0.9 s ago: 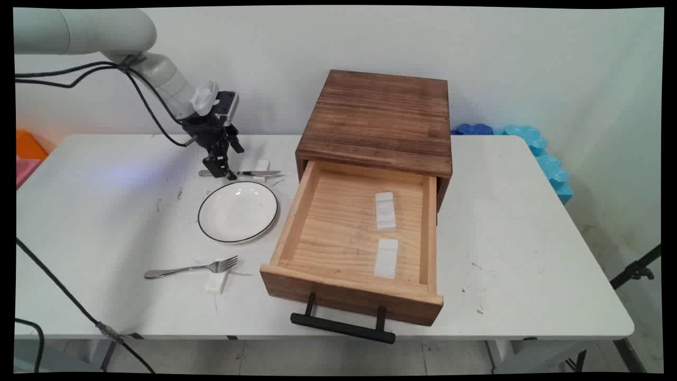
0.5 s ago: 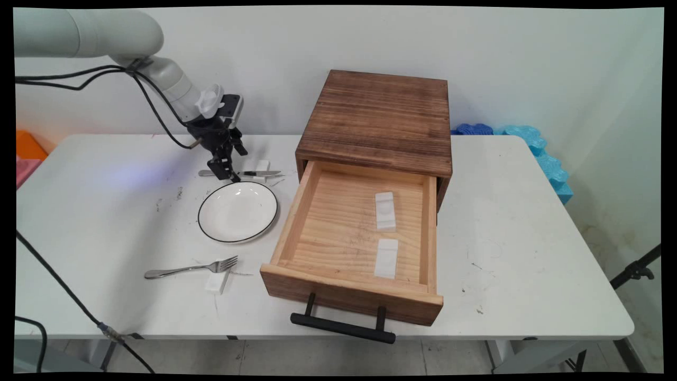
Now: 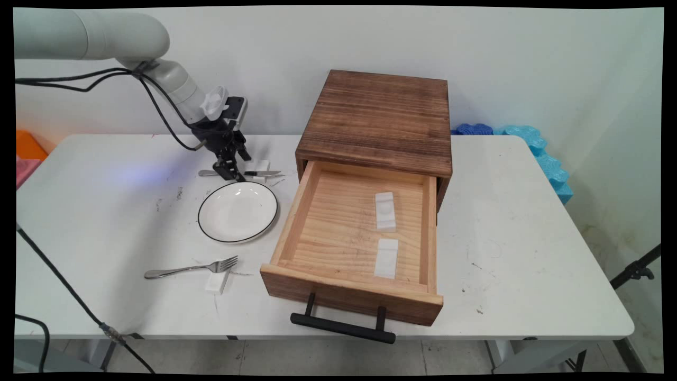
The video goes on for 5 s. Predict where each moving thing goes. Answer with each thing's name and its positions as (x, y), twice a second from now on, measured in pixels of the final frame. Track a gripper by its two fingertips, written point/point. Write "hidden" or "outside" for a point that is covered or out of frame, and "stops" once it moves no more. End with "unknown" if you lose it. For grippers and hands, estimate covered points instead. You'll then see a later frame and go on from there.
silver table knife: (239, 173) (237, 169) (235, 170) (235, 171) (236, 170) (238, 163) (241, 157) (248, 155) (285, 169) (327, 178) (360, 182)
black robot gripper: (242, 181)/(249, 160) (245, 173)/(247, 169) (244, 174)/(245, 171) (244, 175)/(245, 172) (245, 173)/(246, 170) (247, 167)/(248, 164) (250, 161)/(251, 157) (258, 160)/(259, 156) (295, 174)/(296, 170) (340, 183)/(341, 178) (372, 187)/(373, 183)

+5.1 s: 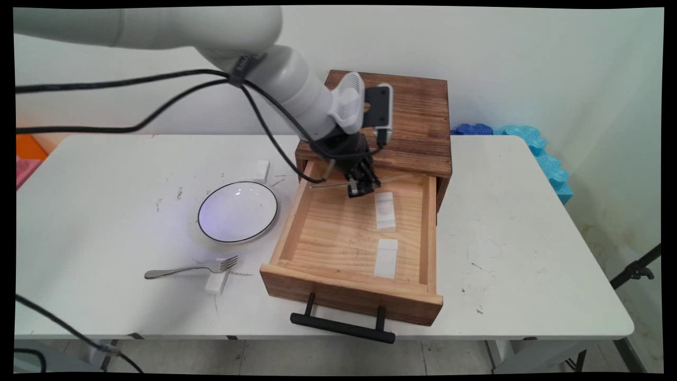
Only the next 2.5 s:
silver table knife: (364, 182) (374, 189) (372, 192) (368, 193) (366, 196) (363, 199)
black robot gripper: (376, 187)/(377, 183) (385, 193)/(387, 189) (383, 196)/(384, 192) (376, 197)/(377, 193) (373, 201)/(374, 196) (370, 205)/(371, 200)

